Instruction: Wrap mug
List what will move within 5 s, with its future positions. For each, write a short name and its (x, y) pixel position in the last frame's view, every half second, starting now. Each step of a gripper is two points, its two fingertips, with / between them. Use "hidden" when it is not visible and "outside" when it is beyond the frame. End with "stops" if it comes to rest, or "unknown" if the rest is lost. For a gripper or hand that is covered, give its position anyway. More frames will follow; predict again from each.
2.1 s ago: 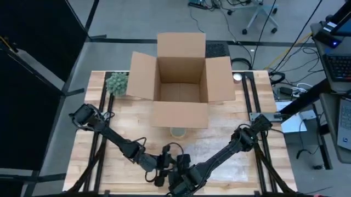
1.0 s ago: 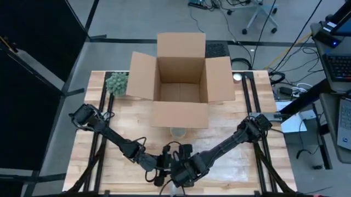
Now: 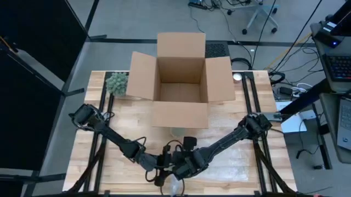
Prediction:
bubble-wrapped patterned mug: (177, 177) (177, 177) (177, 177) (177, 177) hidden hidden (178, 177) (180, 162) (175, 114) (176, 98) (178, 90)
left gripper: (179, 164)/(179, 173) (179, 164)/(179, 173) (179, 164)/(179, 173) (179, 164)/(179, 173) (178, 164)/(177, 174) (175, 166)/(174, 177) (165, 171)/(163, 180) (155, 169)/(151, 178) (156, 157)/(155, 166) (157, 150)/(157, 159) (157, 146)/(158, 153)
right gripper: (172, 162)/(173, 172) (171, 163)/(172, 173) (177, 172)/(179, 184) (172, 173)/(174, 184) (171, 174)/(173, 181) (171, 175)/(173, 180) (174, 176)/(175, 182) (179, 165)/(180, 170) (181, 115)/(181, 120) (181, 98)/(182, 103) (180, 90)/(183, 95)

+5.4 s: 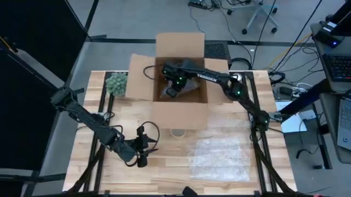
left gripper: (157, 142)/(159, 149) (157, 142)/(159, 149) (157, 142)/(159, 150) (157, 145)/(158, 153) (157, 148)/(158, 156) (161, 153)/(162, 160) (168, 153)/(169, 160) stops
right gripper: (180, 84)/(184, 88) (182, 82)/(188, 87) (185, 79)/(191, 86) (200, 118)/(202, 124) (215, 156)/(213, 163) (211, 152)/(210, 160) (207, 146)/(207, 155) (207, 146)/(207, 155) (205, 147)/(205, 154) (205, 148)/(205, 151) (206, 150)/(206, 152)

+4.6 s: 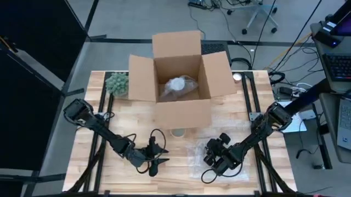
bubble wrap sheet: (218, 150) (219, 150) (219, 151) (216, 152) (216, 152) (216, 152) (216, 152) (214, 154) (212, 157) stops
left gripper: (169, 152)/(170, 159) (169, 152)/(170, 159) (169, 152)/(170, 159) (169, 153)/(170, 160) (169, 154)/(170, 162) (169, 154)/(169, 162) (169, 154)/(169, 162) (169, 154)/(169, 162) (171, 159)/(171, 167) (179, 163)/(179, 172) (197, 163)/(196, 171)
right gripper: (205, 148)/(205, 150) (206, 151)/(206, 153) (207, 153)/(207, 155) (204, 152)/(204, 155) (216, 147)/(215, 154) (225, 142)/(222, 149) (226, 141)/(222, 145) (222, 146)/(220, 151) (222, 148)/(220, 153) (222, 149)/(221, 153) (221, 152)/(219, 155)

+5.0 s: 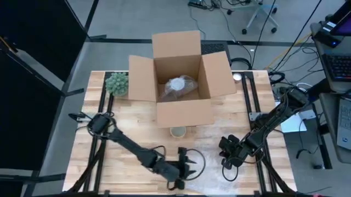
bubble wrap sheet: (212, 158) (206, 159) (203, 159) (202, 159) (194, 159) (189, 159) (184, 159) (182, 159) stops
left gripper: (197, 163)/(196, 171) (202, 156)/(201, 165) (203, 159)/(202, 166) (194, 172)/(194, 174) (179, 179)/(178, 182) (163, 177)/(162, 179) (154, 174)/(153, 176) (152, 167)/(151, 171) (150, 160)/(150, 166) (148, 153)/(148, 160) (148, 150)/(148, 158)
right gripper: (221, 152)/(219, 155) (214, 159)/(213, 161) (210, 159)/(210, 161) (216, 150)/(215, 152) (214, 146)/(213, 148) (219, 148)/(217, 151) (221, 150)/(220, 154) (218, 146)/(216, 151) (211, 139)/(209, 144) (204, 132)/(201, 138) (193, 130)/(191, 135)

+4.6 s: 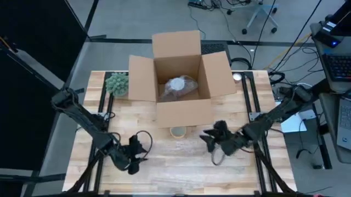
cardboard box: (182, 84) (177, 80) (172, 76) stops
cream mug: (178, 130) (179, 130) (180, 130) (184, 132) (188, 153) (188, 155) (186, 150) (184, 145) (182, 145) (180, 146) (179, 146)
left gripper: (148, 152)/(148, 159) (148, 150)/(148, 158) (147, 149)/(148, 156) (147, 149)/(149, 157) (146, 152)/(146, 160) (146, 151)/(146, 158) (146, 148)/(147, 155) stops
right gripper: (203, 131)/(200, 136) (191, 130)/(189, 135) (179, 129)/(179, 134) (185, 130)/(186, 135) (189, 148)/(190, 153) (188, 149)/(189, 154) (186, 145)/(187, 150) (184, 141)/(185, 146) (189, 139)/(190, 145) (197, 137)/(198, 145) (208, 143)/(209, 151)

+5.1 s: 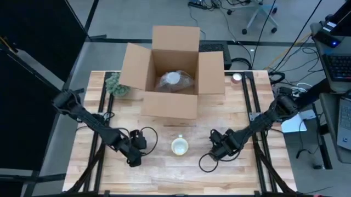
bubble wrap sheet: (179, 156) (180, 156) (182, 157) (182, 157) (176, 157) (170, 156) (165, 155) stops
left gripper: (145, 149)/(146, 154) (148, 148)/(148, 150) (147, 152)/(147, 154) (146, 153)/(146, 155) (148, 152)/(148, 155) (149, 150)/(149, 156) (150, 150)/(151, 157) (158, 149)/(157, 158) (173, 144)/(173, 153) (175, 146)/(176, 154) (178, 147)/(178, 156)
right gripper: (211, 145)/(211, 153) (219, 155)/(216, 162) (228, 154)/(224, 160) (228, 157)/(227, 160) (214, 156)/(214, 158) (198, 153)/(198, 154) (185, 146)/(186, 147) (178, 145)/(179, 146) (177, 147)/(178, 148) (190, 148)/(189, 152) (202, 148)/(200, 157)

